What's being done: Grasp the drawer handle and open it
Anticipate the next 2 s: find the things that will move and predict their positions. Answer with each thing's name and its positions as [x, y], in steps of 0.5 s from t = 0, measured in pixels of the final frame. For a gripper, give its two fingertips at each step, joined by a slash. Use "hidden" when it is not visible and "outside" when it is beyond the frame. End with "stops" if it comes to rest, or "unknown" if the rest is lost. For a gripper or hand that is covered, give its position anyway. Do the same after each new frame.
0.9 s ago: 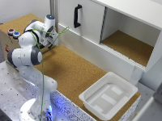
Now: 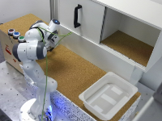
gripper: [50, 46]/[44, 41] [50, 48]/[44, 41] [50, 48]/[44, 42] [50, 48]/[44, 42] [48, 46]/[46, 43]

